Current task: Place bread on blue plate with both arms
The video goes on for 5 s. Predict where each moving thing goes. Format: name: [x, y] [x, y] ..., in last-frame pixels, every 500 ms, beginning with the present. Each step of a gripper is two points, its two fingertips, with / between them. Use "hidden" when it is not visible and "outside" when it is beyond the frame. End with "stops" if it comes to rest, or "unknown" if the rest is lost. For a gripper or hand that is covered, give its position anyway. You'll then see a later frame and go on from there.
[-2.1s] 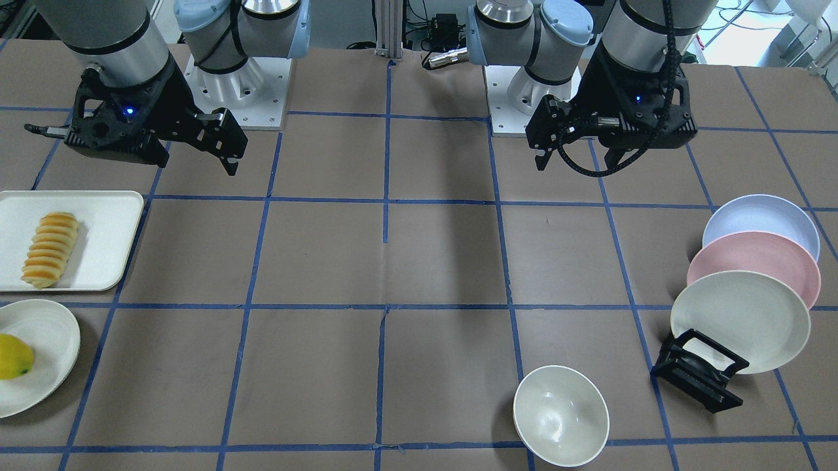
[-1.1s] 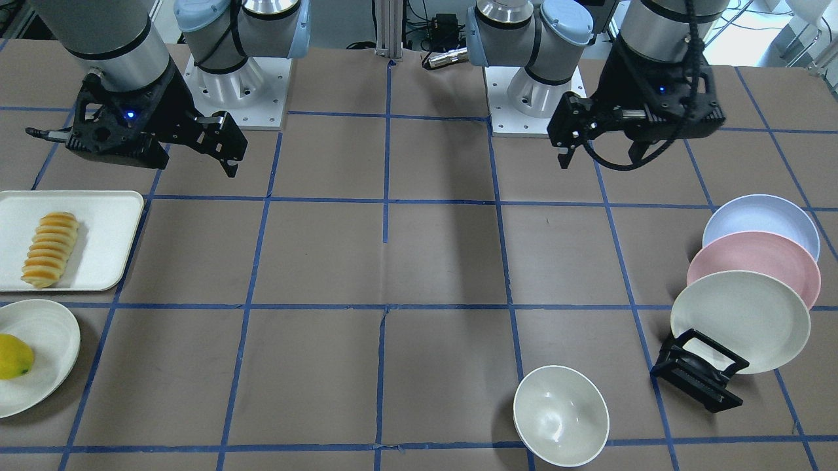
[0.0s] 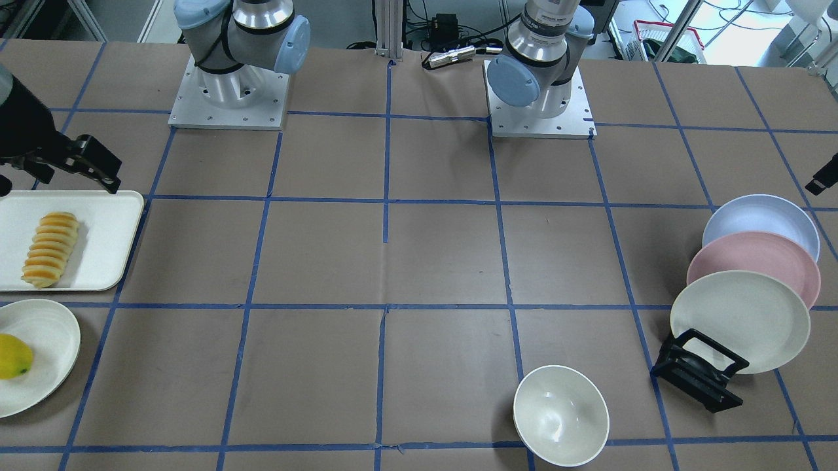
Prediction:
ridged golden bread loaf: [51, 249] [51, 249] [51, 249] [51, 249] [51, 249] [51, 249] [50, 249] [50, 249] [40, 245] [28, 241] [35, 241]
blue plate: [761, 239] [761, 239] [761, 239] [762, 238] [763, 236] [760, 228] [750, 208] [739, 188] [650, 210] [542, 241] [480, 254]
robot's left gripper: outside/[811, 191] [828, 178]/[802, 203] [815, 189]/[791, 212] [804, 200]/[785, 217] [791, 210]/[789, 212] [798, 213]/[798, 213] [808, 202]/[808, 202] [788, 164]/[788, 164] [716, 176]/[716, 176] [596, 219]/[596, 219] [486, 263]/[486, 263]
robot's right gripper: [116, 187]/[55, 177] [57, 203]/outside [39, 228]/outside [40, 243]/outside [60, 241]/[12, 233] [61, 255]/[13, 249] [65, 258]/[20, 253] [57, 256]/[41, 254] [53, 252]/[43, 250] [33, 247]/[26, 246] [32, 246]/[24, 246]

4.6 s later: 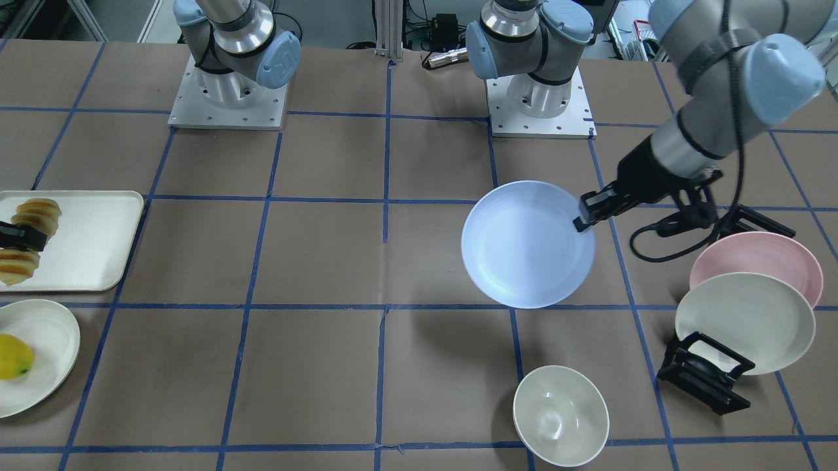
ridged golden bread loaf: [26, 241] [37, 241] [47, 241] [81, 243] [137, 247] [223, 259] [301, 269] [345, 270] [389, 271] [392, 273] [395, 275]
blue plate: [528, 245] [474, 255] [419, 266] [391, 272] stops
robot's left gripper: [580, 226]/[580, 226] [475, 264]/[475, 264] [438, 253]/[438, 253] [434, 250]/[430, 252] [462, 252]/[432, 264] [529, 224]/[481, 237] [573, 190]/[512, 190] [589, 179]/[525, 176] [599, 168]/[535, 167] stops
robot's right gripper: [31, 247]/[24, 246] [34, 246]/[26, 246] [51, 245]/[43, 245] [84, 251]/[76, 250] [129, 250]/[121, 249] [223, 268]/[215, 267] [325, 278]/[317, 277] [385, 280]/[378, 279] [389, 277]/[383, 277] [387, 274]/[381, 274] [405, 276]/[364, 272]

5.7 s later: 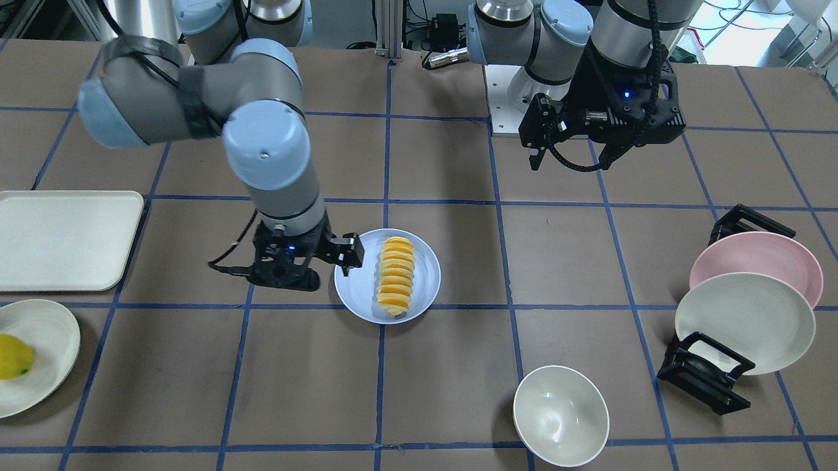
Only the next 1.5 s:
robot's right gripper: [345, 270]/[292, 264] [258, 224]/[197, 220] [242, 189]/[178, 185] [246, 168]/[180, 165]

